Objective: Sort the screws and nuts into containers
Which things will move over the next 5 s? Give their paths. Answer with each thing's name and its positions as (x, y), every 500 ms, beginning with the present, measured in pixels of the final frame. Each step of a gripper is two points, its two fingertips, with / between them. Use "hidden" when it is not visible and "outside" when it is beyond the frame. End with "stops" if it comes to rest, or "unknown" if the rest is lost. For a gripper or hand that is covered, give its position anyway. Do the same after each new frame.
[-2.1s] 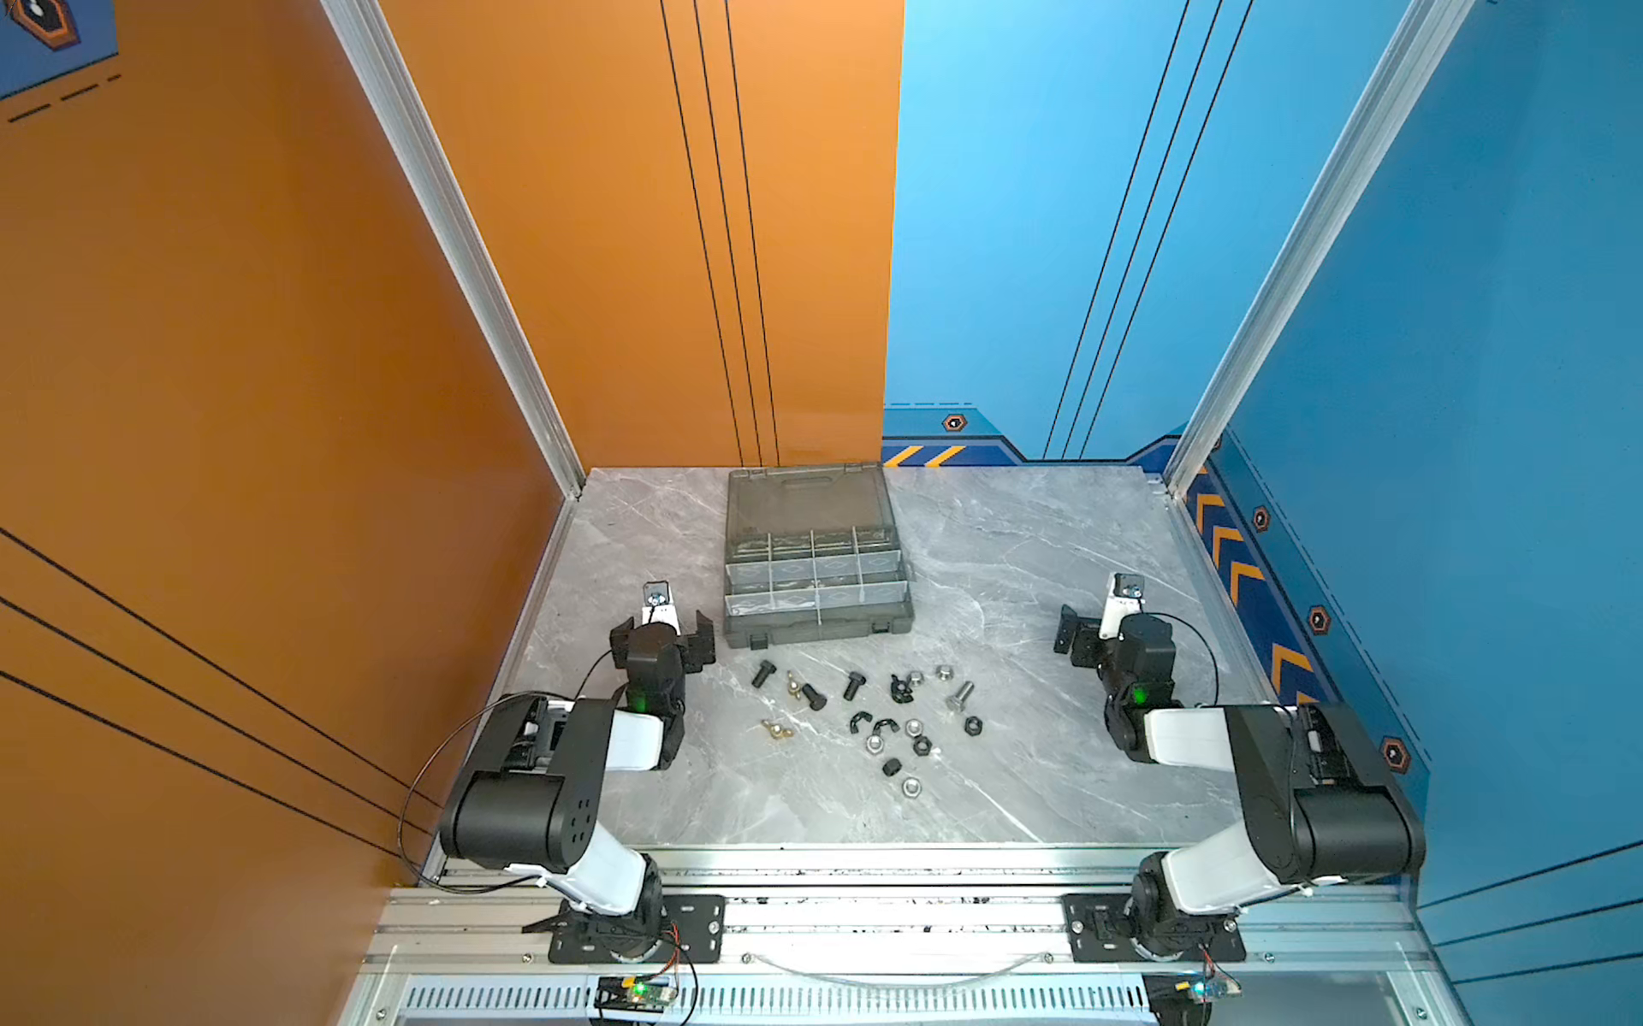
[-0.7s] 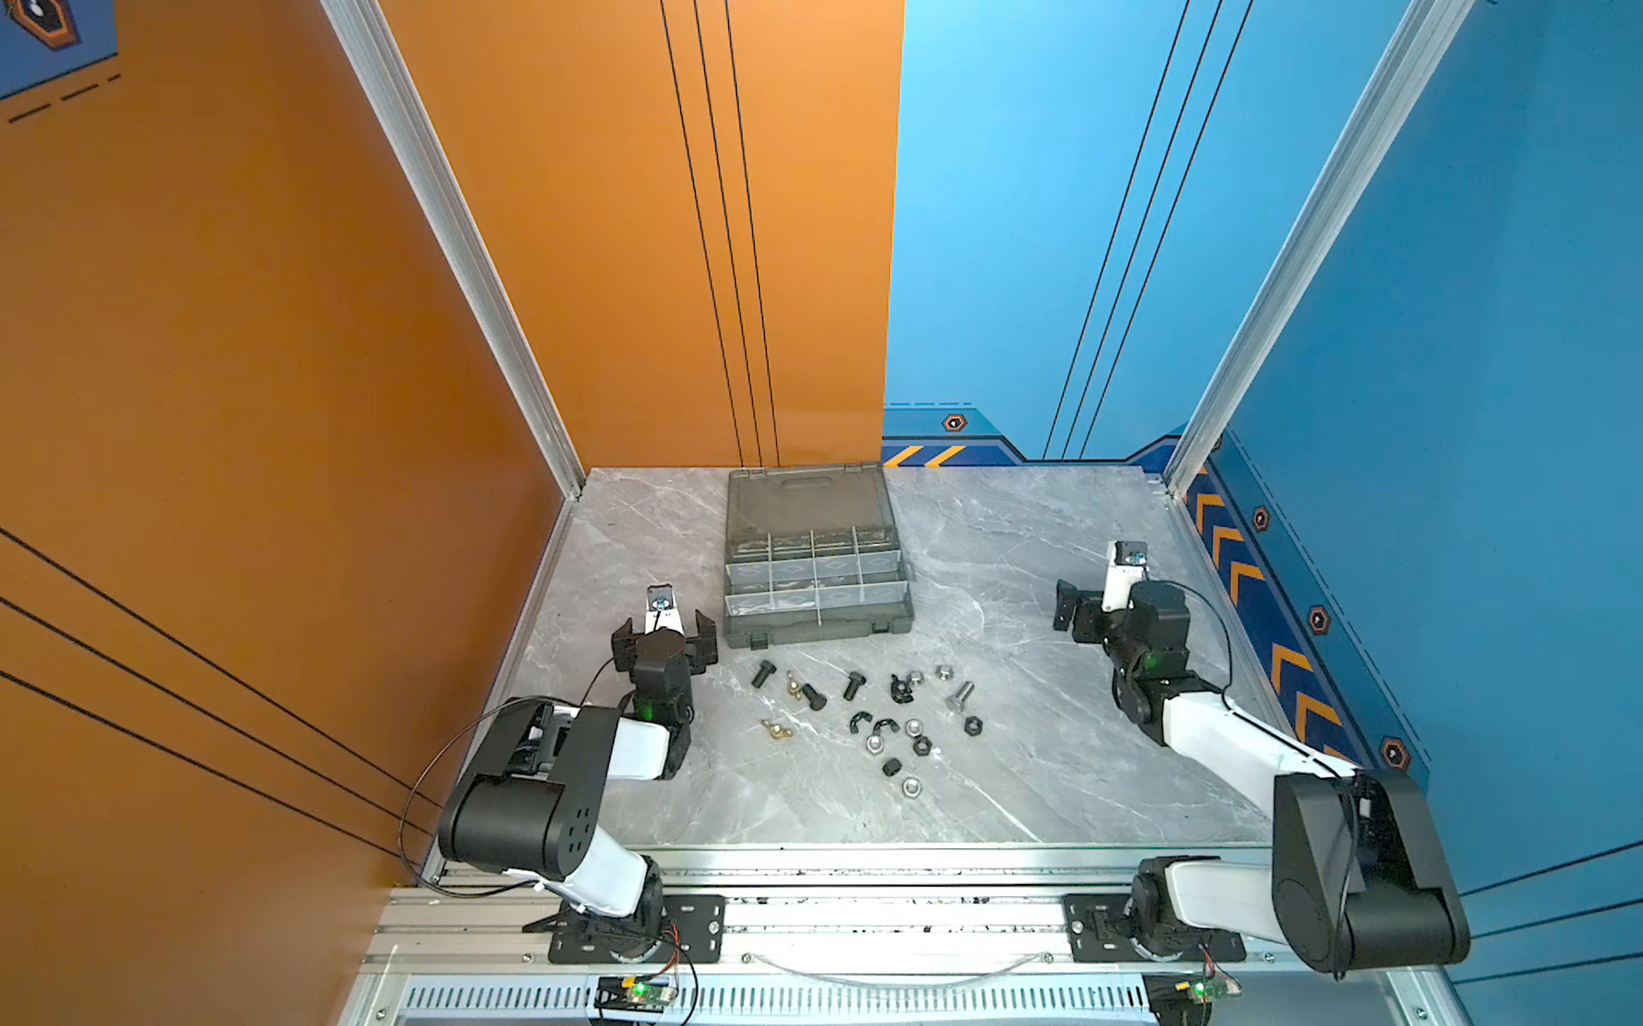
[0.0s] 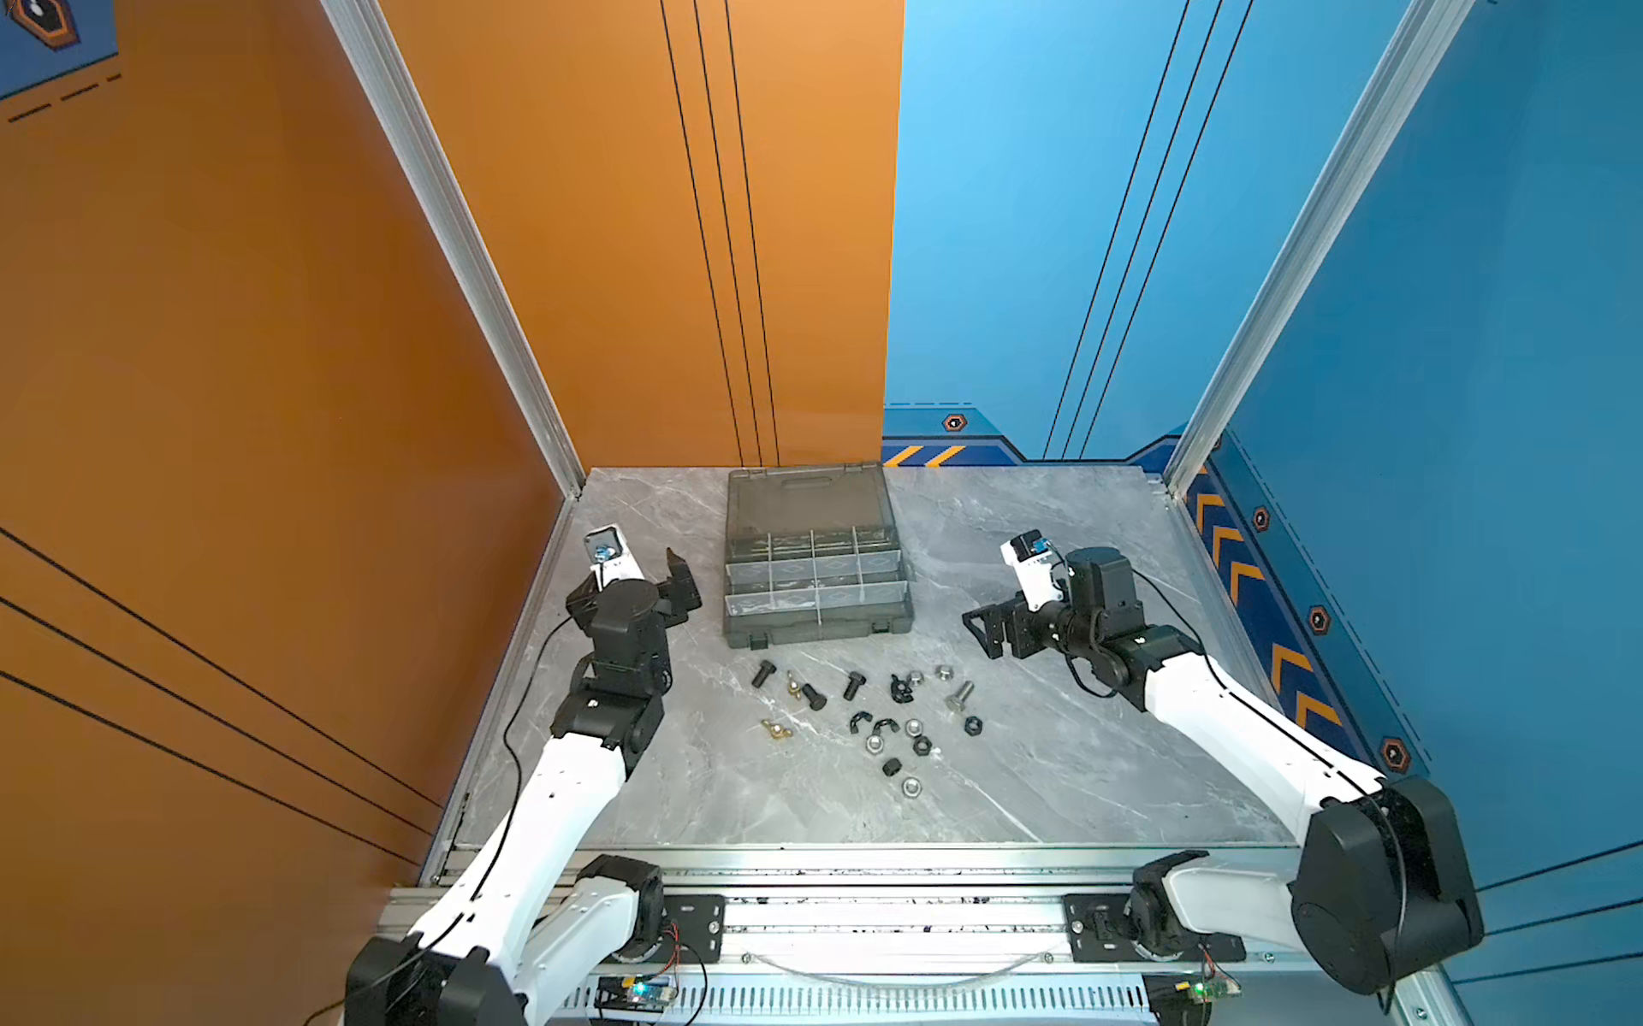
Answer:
robot's left gripper: (600, 578)/(671, 556) (661, 700)/(718, 662) (701, 733)/(758, 694) (724, 736)/(775, 700) (746, 731)/(778, 709) (752, 729)/(777, 712) (756, 729)/(773, 717) (760, 726)/(772, 718) (766, 722)/(769, 721) (765, 668)/(767, 666) (735, 555)/(738, 553)
robot's right gripper: (964, 619)/(1014, 598) (911, 650)/(951, 611) (888, 662)/(922, 620) stops

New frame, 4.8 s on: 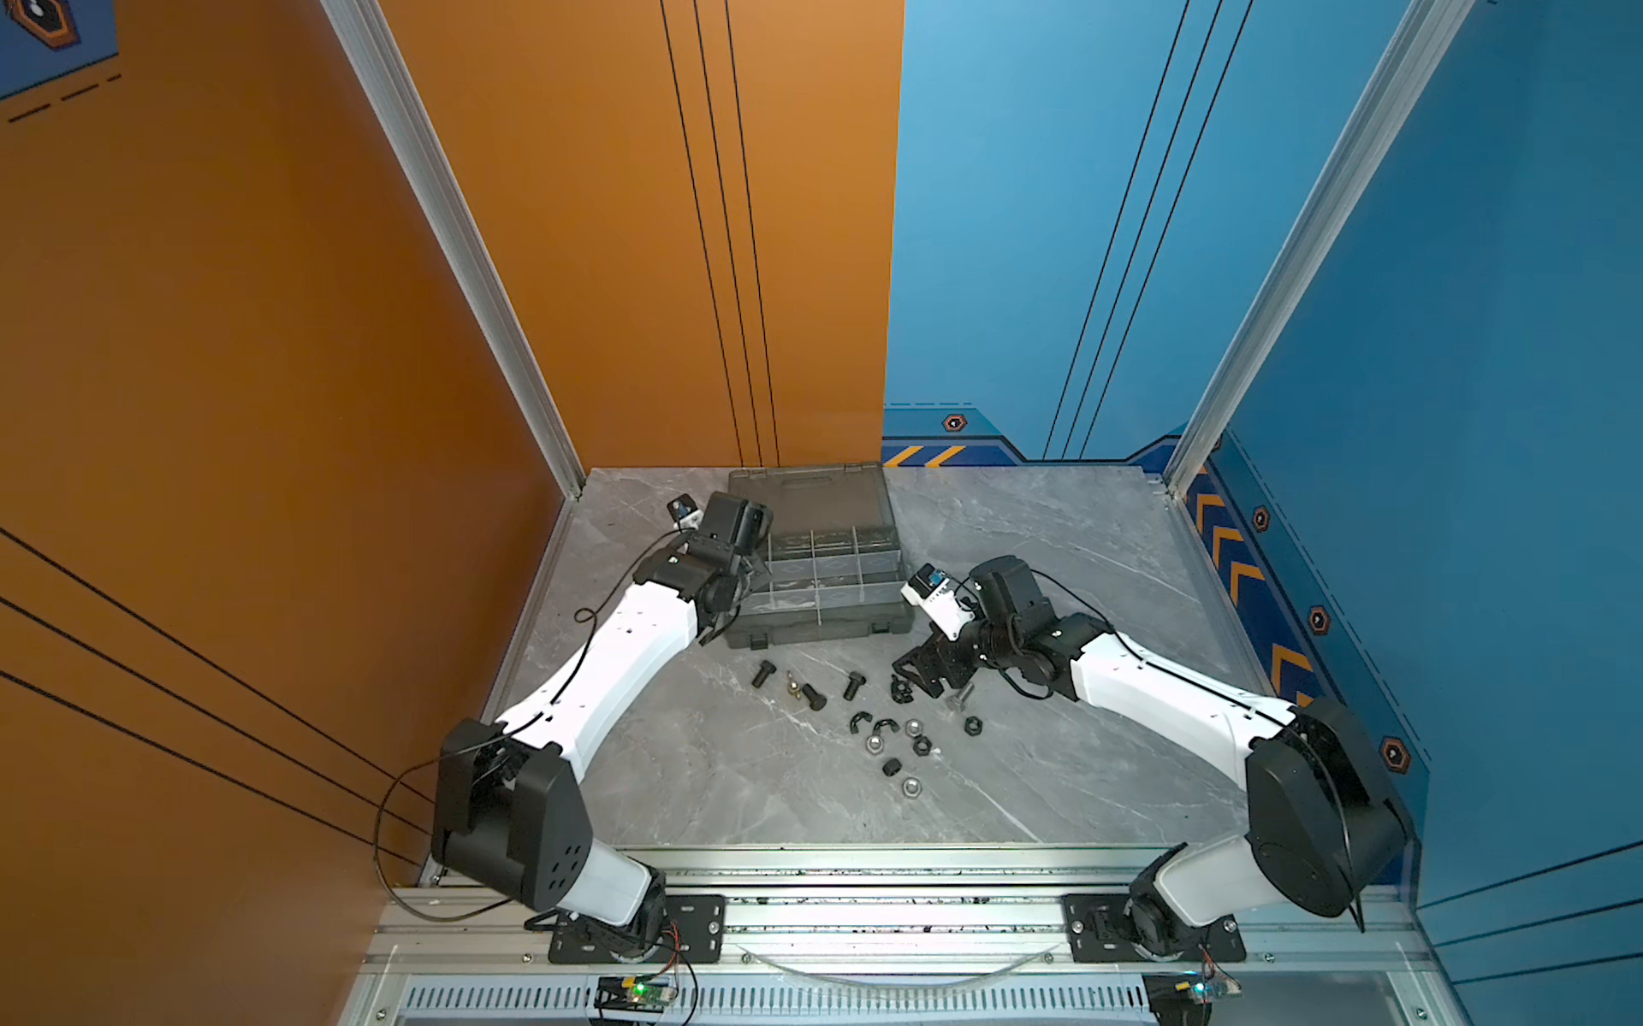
robot's left gripper: (733, 573)/(736, 572) (740, 555)/(743, 554) (739, 568)/(742, 566) (731, 563)/(766, 551) (788, 636)/(833, 631) (774, 693)/(811, 683) (775, 688)/(802, 677) (777, 682)/(796, 674) (784, 679)/(791, 676) (790, 661)/(792, 660) (759, 568)/(762, 567)

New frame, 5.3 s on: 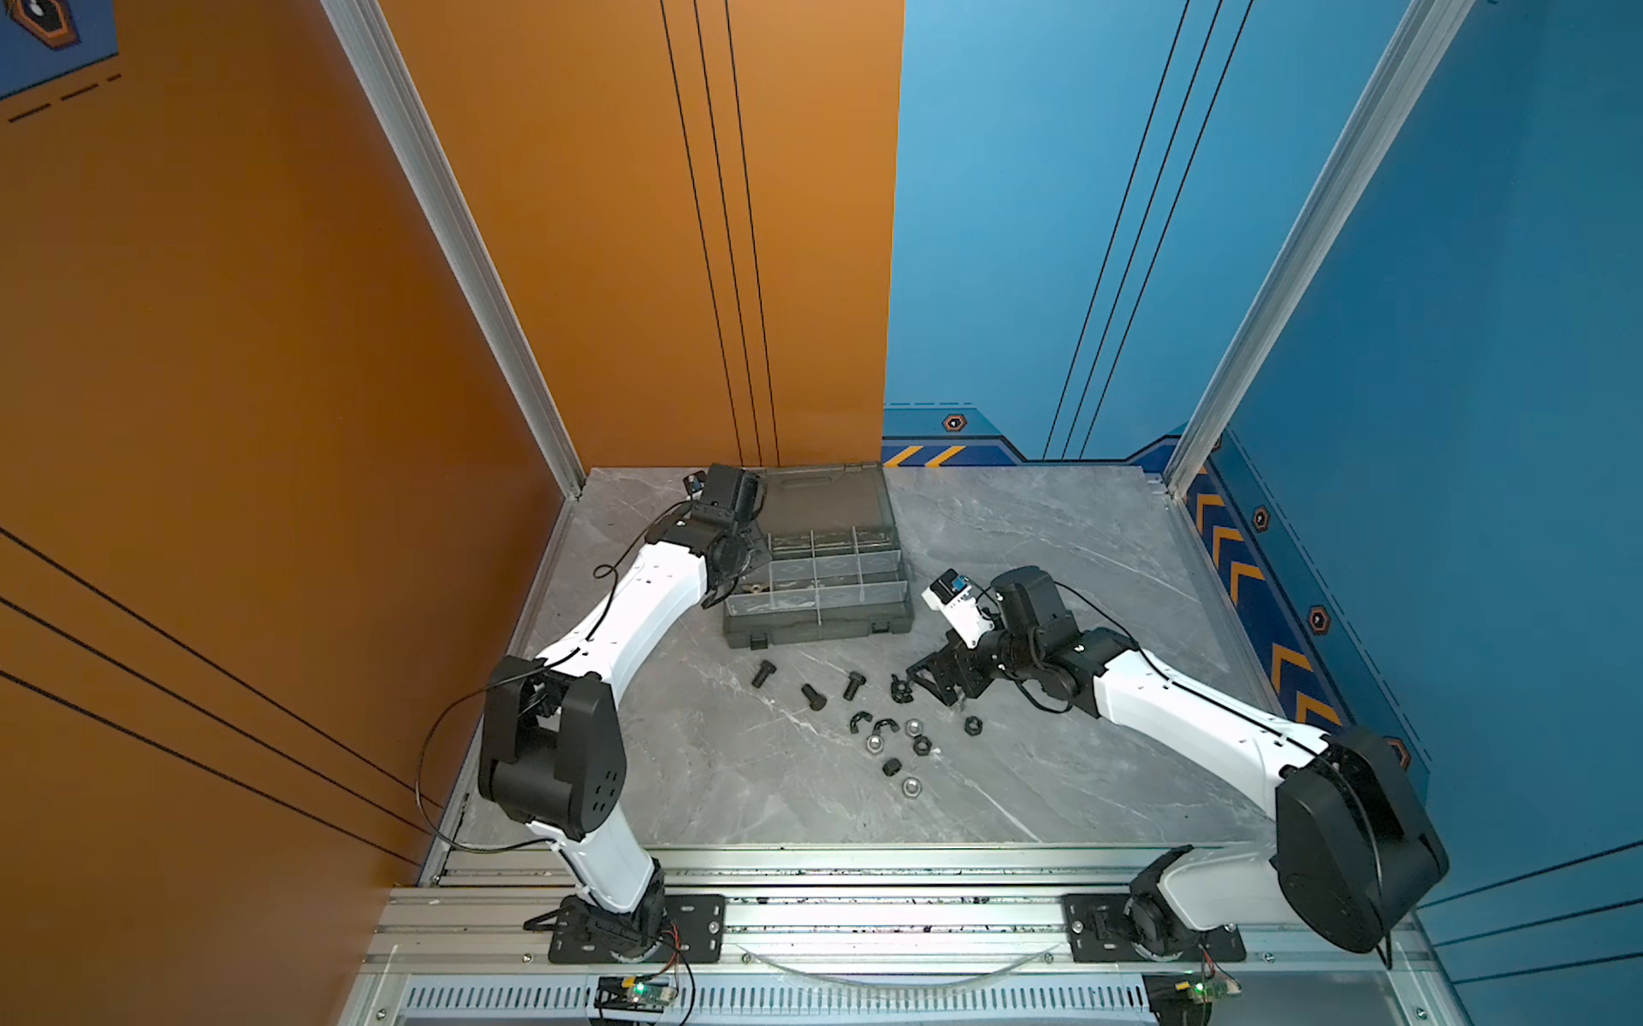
robot's left gripper: (737, 555)/(740, 554) (740, 560)/(742, 559) (746, 563)/(748, 562) (733, 565)/(758, 554) (751, 589)/(787, 575) (802, 664)/(850, 661) (822, 688)/(874, 702) (837, 691)/(877, 712) (841, 702)/(867, 718) stops

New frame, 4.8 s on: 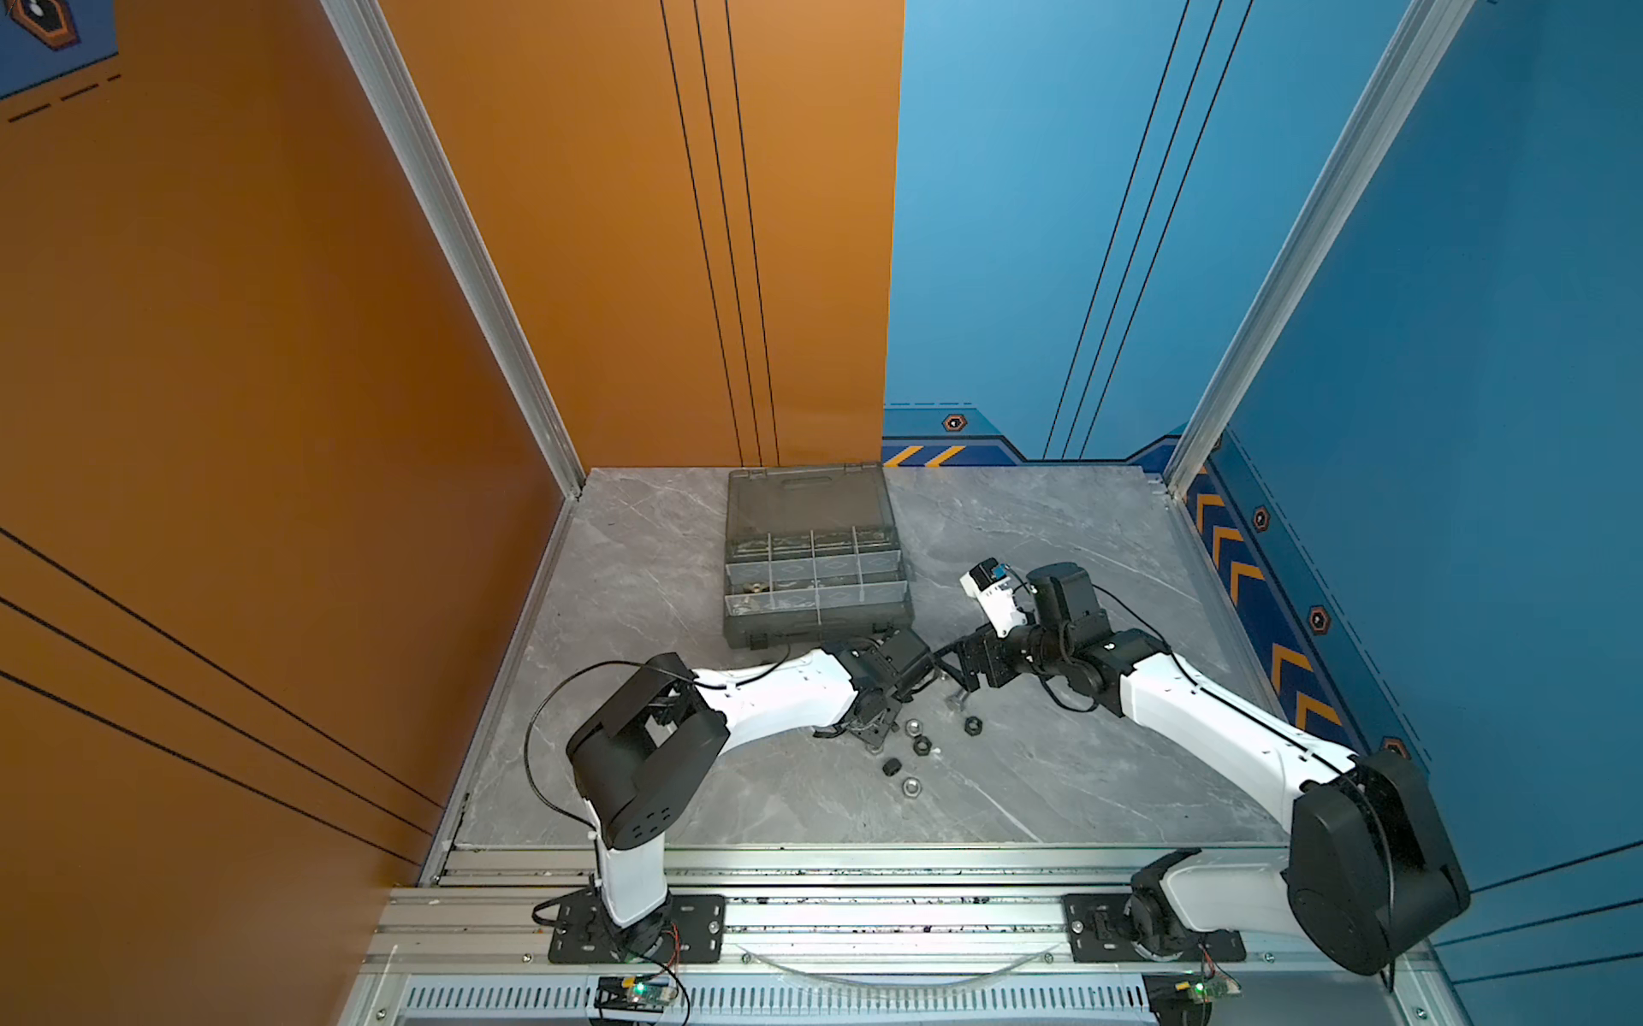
robot's left gripper: (846, 704)/(867, 717) (849, 706)/(865, 716) (848, 709)/(864, 719) (852, 712)/(859, 716) (856, 691)/(859, 692) (803, 595)/(806, 596) (780, 554)/(783, 553) (787, 562)/(791, 562) (781, 565)/(804, 561) (842, 612)/(876, 619) (859, 677)/(891, 699)

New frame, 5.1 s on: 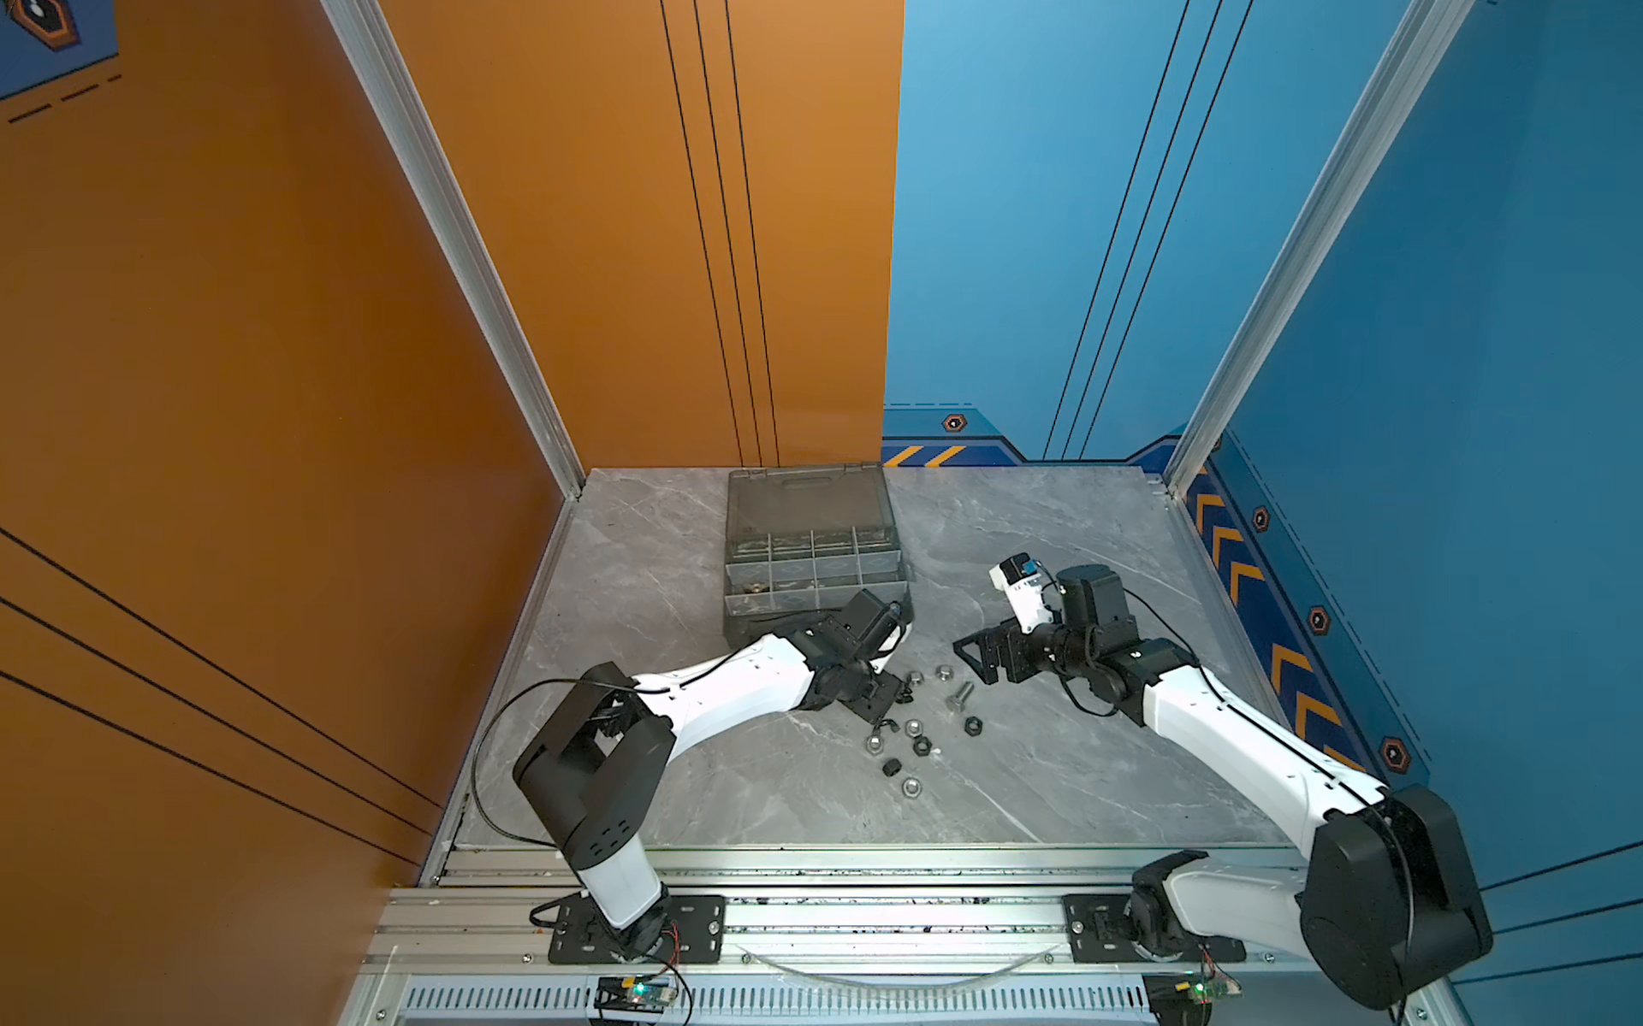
robot's left gripper: (862, 679)/(894, 702) (887, 698)/(912, 728) (875, 707)/(896, 737) (875, 705)/(894, 733) (876, 708)/(891, 731) (877, 712)/(888, 727) (885, 713)/(886, 715) (870, 691)/(872, 693) (827, 594)/(830, 595) (796, 564)/(799, 564) (787, 572)/(798, 573)

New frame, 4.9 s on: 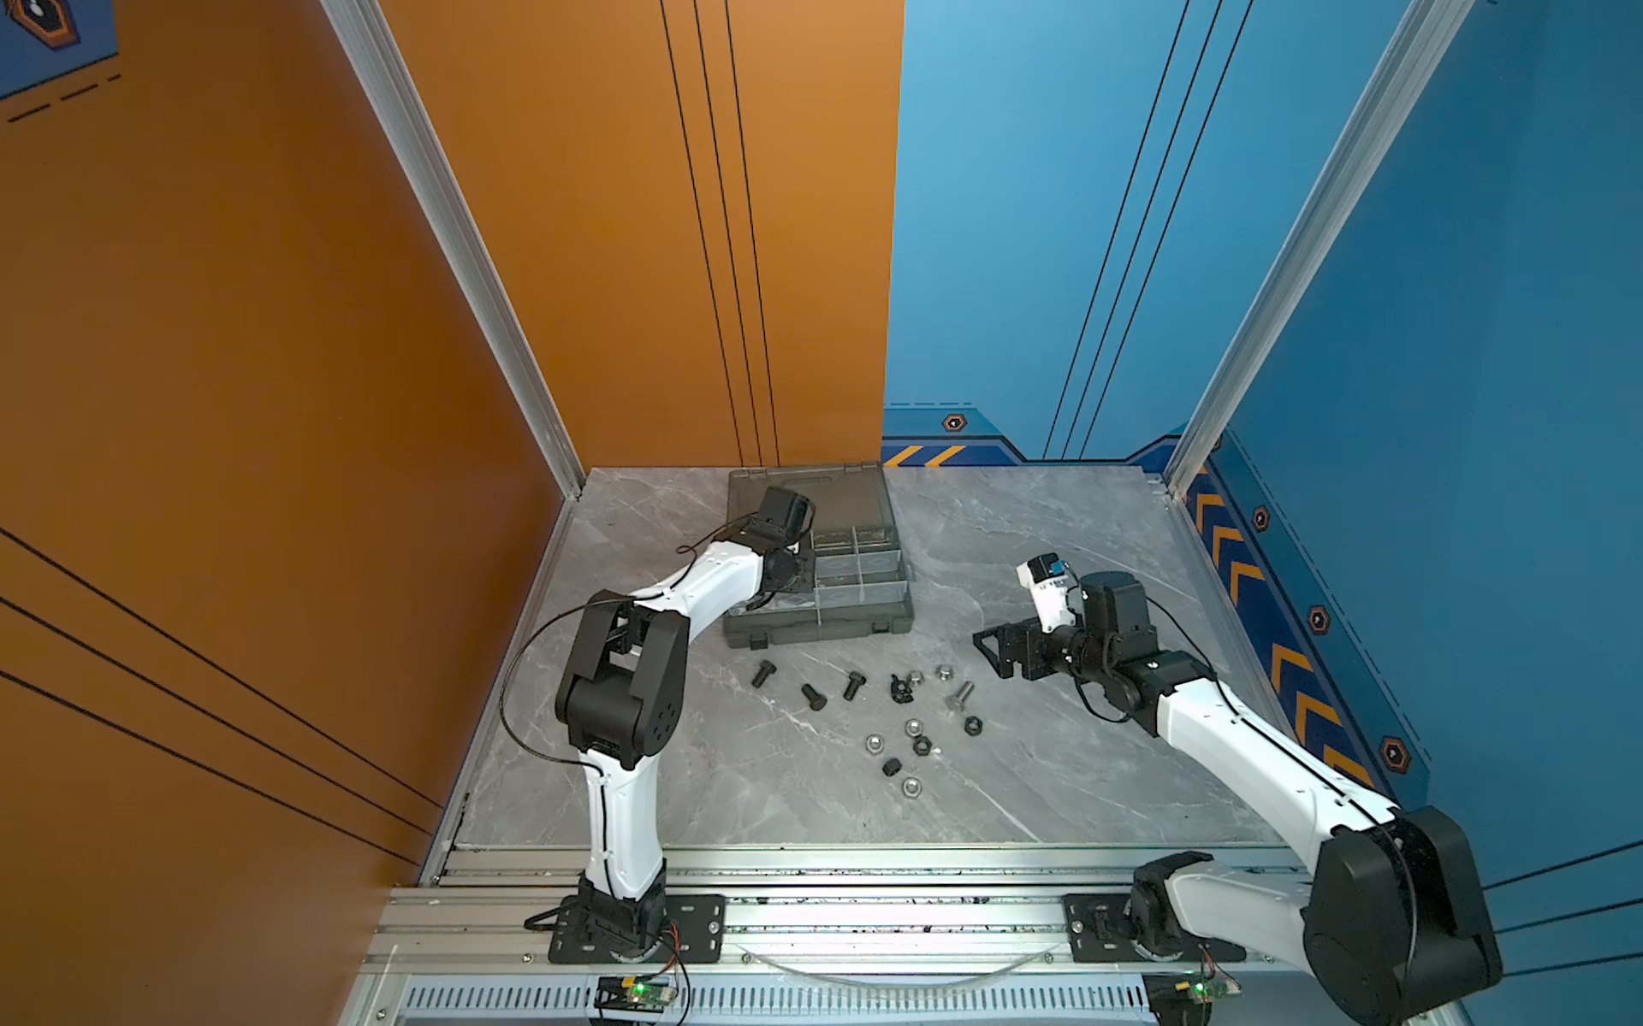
robot's left gripper: (789, 572)/(797, 573) (788, 564)/(811, 566) (837, 604)/(867, 604) (834, 656)/(865, 645) (784, 657)/(820, 636) (741, 666)/(780, 635) stops
robot's right gripper: (976, 639)/(1022, 626) (976, 639)/(1022, 626) (965, 649)/(1010, 635) (929, 669)/(968, 645) (894, 691)/(928, 659) (888, 698)/(912, 672) (881, 709)/(900, 687) stops

